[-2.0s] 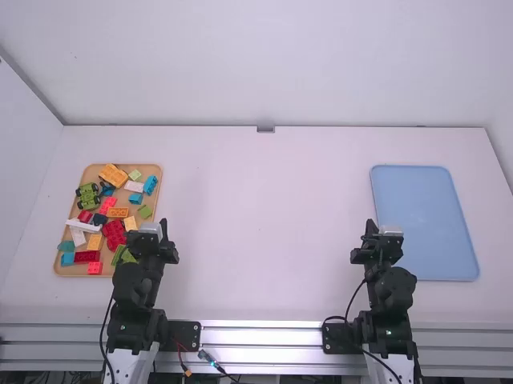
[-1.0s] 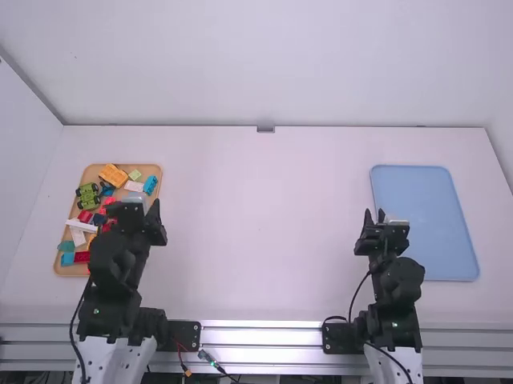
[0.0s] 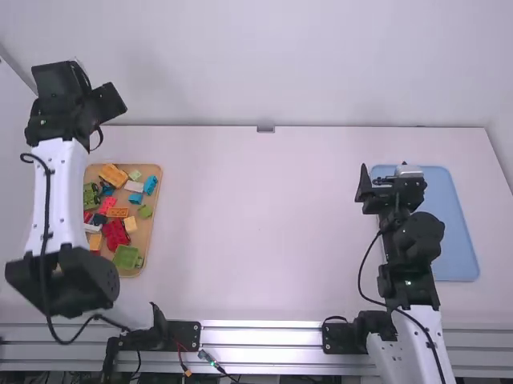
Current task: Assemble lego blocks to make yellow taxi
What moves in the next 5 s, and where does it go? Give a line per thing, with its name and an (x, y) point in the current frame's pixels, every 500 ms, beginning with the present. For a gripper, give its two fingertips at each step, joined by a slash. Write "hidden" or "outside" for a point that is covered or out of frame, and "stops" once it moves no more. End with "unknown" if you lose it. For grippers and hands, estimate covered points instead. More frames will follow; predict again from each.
yellow lego car base with wheels: (113, 175) (113, 175) (113, 175) (113, 175) (113, 175) (113, 175) (113, 175) (114, 175) (110, 167) (105, 156) (211, 182)
robot's left gripper: (85, 109)/(115, 95) (94, 142)/(117, 121) (100, 175)/(118, 152) (104, 180)/(122, 157) (107, 181)/(124, 161) (112, 186)/(127, 168) (111, 186)/(127, 168) (113, 183)/(124, 170) (107, 186)/(119, 174) (98, 163)/(113, 151) (200, 180)/(216, 190)
robot's right gripper: (364, 164)/(402, 162) (357, 151)/(401, 148) (353, 151)/(395, 148) (353, 151)/(395, 148) (353, 151)/(395, 148) (352, 153)/(394, 150) (352, 154)/(393, 151) (351, 155)/(392, 152) stops

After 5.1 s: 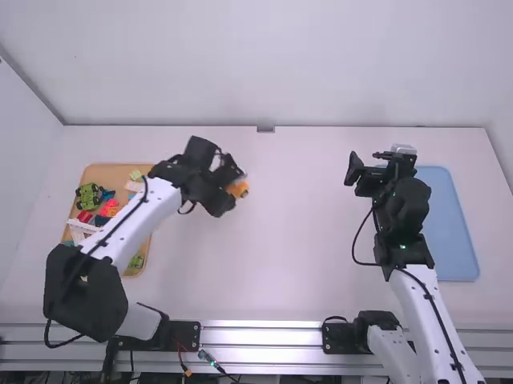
yellow lego car base with wheels: (232, 187) (248, 215) (256, 234) stops
robot's left gripper: (222, 193)/(234, 207) (251, 221)/(251, 239) (253, 224)/(252, 241) (252, 222)/(250, 251) (240, 199)/(243, 228) (143, 185)/(171, 193) (80, 231)/(110, 216) (69, 244)/(103, 239) (78, 245)/(102, 244) (85, 240)/(106, 239) (92, 243)/(106, 242)
robot's right gripper: (353, 153)/(391, 156) (352, 154)/(390, 157) (339, 163)/(377, 158) (336, 165)/(373, 158) (336, 165)/(373, 158) (336, 164)/(373, 156) (337, 158)/(375, 151) stops

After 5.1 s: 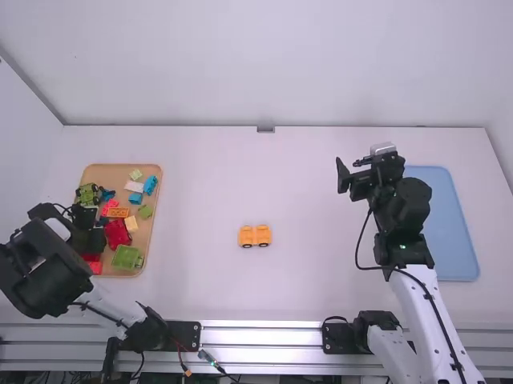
light yellow lego brick: hidden hidden hidden (100, 208) (192, 170) (233, 178) (257, 186) (262, 188) (263, 187) stops
robot's left gripper: (93, 243)/(105, 243) (97, 245)/(106, 245) (92, 242)/(101, 240) (97, 207)/(106, 205) (190, 169)/(198, 173) (246, 181)/(250, 188) (262, 188)/(265, 196) (265, 188)/(266, 196) (265, 189)/(267, 197) (265, 190)/(267, 198) (263, 182)/(269, 208)
robot's right gripper: (337, 158)/(377, 148) (337, 158)/(377, 148) (337, 158)/(377, 148) (329, 159)/(367, 147) (297, 162)/(327, 149) (286, 183)/(297, 155) (267, 195)/(265, 170) (262, 194)/(260, 178) (260, 194)/(259, 181) stops

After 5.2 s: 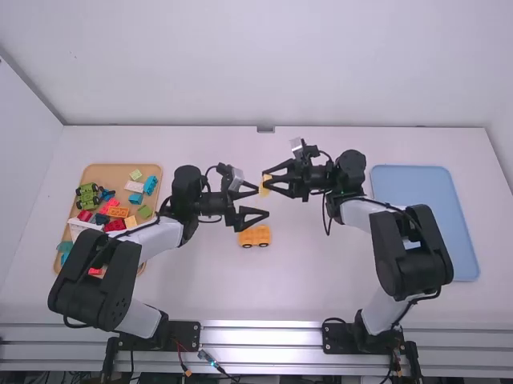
light yellow lego brick: (265, 185) (270, 179) (281, 180) hidden (305, 230) (301, 231) (300, 235) stops
robot's left gripper: (261, 189)/(268, 213) (250, 189)/(263, 210) (242, 187)/(256, 206) (223, 179)/(240, 195) (209, 176)/(225, 191) (209, 176)/(225, 191) (209, 176)/(225, 191) (209, 176)/(225, 191) (221, 194)/(230, 219) (238, 209)/(242, 241) (239, 217)/(243, 249)
robot's right gripper: (264, 182)/(264, 175) (269, 172)/(270, 166) (276, 174)/(281, 171) (294, 194)/(301, 187) (297, 230)/(298, 222) (292, 233)/(292, 226) (292, 246)/(293, 225) (280, 235)/(285, 207) (285, 224)/(289, 193) (287, 230)/(291, 199) (289, 236)/(293, 204)

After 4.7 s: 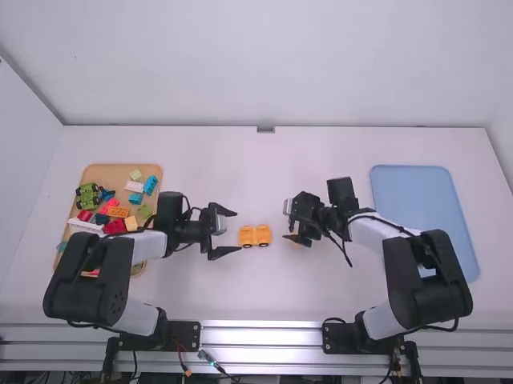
light yellow lego brick: (299, 236) (299, 236) (299, 236) (299, 236) (299, 236) (299, 236) (297, 235) (293, 234) (283, 232) (277, 234) (272, 232)
robot's left gripper: (237, 215)/(241, 248) (242, 218)/(245, 249) (252, 219)/(253, 249) (252, 219)/(253, 249) (252, 219)/(253, 249) (252, 219)/(253, 249) (252, 219)/(253, 249) (253, 219)/(256, 248) (253, 223)/(256, 252) (255, 224)/(257, 251) (256, 227)/(257, 246)
robot's right gripper: (284, 235)/(288, 203) (291, 241)/(294, 210) (294, 244)/(297, 218) (297, 239)/(299, 227) (294, 240)/(296, 230) (295, 242)/(297, 230) (295, 239)/(296, 231) (289, 238)/(290, 230) (280, 235)/(280, 227) (274, 238)/(274, 229) (271, 236)/(271, 227)

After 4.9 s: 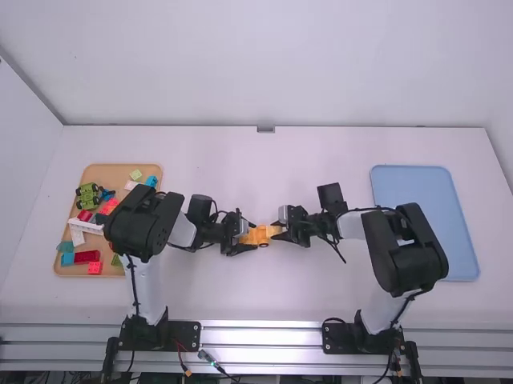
light yellow lego brick: (274, 231) (265, 236) stops
robot's right gripper: (272, 236)/(272, 227) (262, 240)/(262, 231) (263, 242)/(262, 233) (263, 239)/(263, 230) (260, 238)/(260, 230) (258, 241)/(258, 232) (262, 239)/(262, 231) (262, 244)/(262, 227) (264, 240)/(264, 218) (261, 229)/(261, 229) (261, 234)/(261, 234)

